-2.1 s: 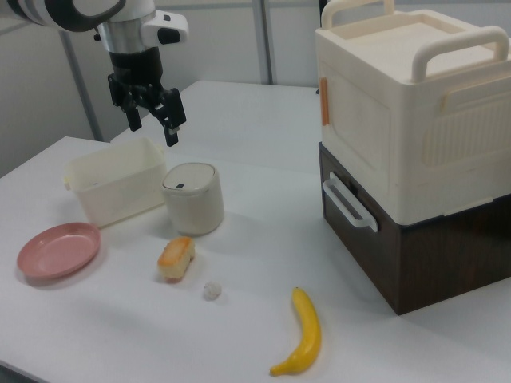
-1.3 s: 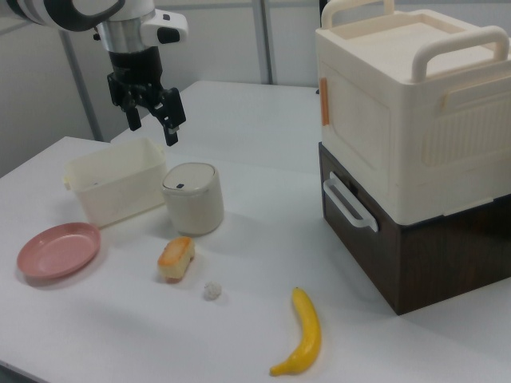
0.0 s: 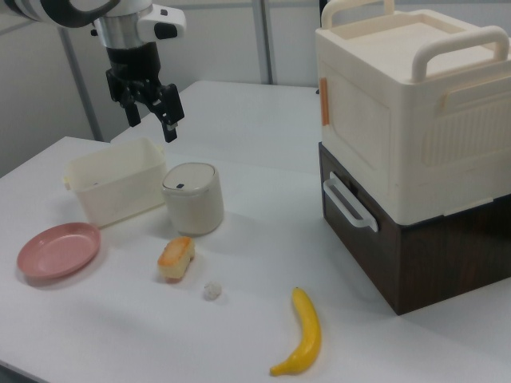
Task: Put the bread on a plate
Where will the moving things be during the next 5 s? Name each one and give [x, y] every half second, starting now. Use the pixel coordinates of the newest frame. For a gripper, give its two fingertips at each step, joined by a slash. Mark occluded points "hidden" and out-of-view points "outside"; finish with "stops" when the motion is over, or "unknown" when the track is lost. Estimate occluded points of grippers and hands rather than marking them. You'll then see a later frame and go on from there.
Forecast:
gripper: [172, 139]/[139, 126] [172, 139]/[139, 126] [170, 140]/[140, 125] [177, 136]/[145, 121] [179, 137]/[146, 124] [170, 154]/[136, 147] [174, 186]/[141, 183] [185, 210]/[152, 209] [183, 239]/[150, 239] [187, 256]/[157, 258] [175, 263]/[163, 264]

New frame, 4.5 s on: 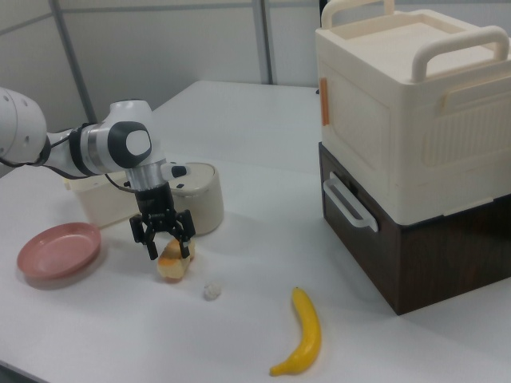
bread loaf: [176, 258] [172, 256] [147, 248] [87, 231] [63, 243] [54, 258] [50, 256] [47, 255] stops
gripper: [187, 257]/[157, 259] [174, 263]/[164, 264] [155, 246]/[150, 246] [84, 229]/[81, 229] [49, 238]/[46, 238] [63, 228]/[36, 234] [98, 201]/[72, 203] [163, 150]/[139, 138] [183, 140]/[160, 123] [189, 139]/[158, 123] [185, 142]/[153, 126]

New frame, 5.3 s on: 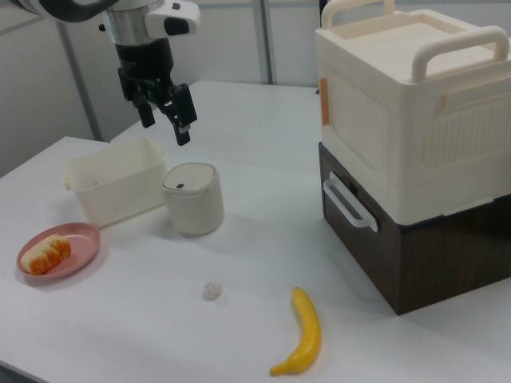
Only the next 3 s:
gripper: [184, 142]/[152, 126] [177, 140]/[144, 125] [161, 139]/[130, 124] [162, 142]/[132, 127] [166, 139]/[136, 123] [173, 135]/[144, 119] [172, 135]/[143, 119]

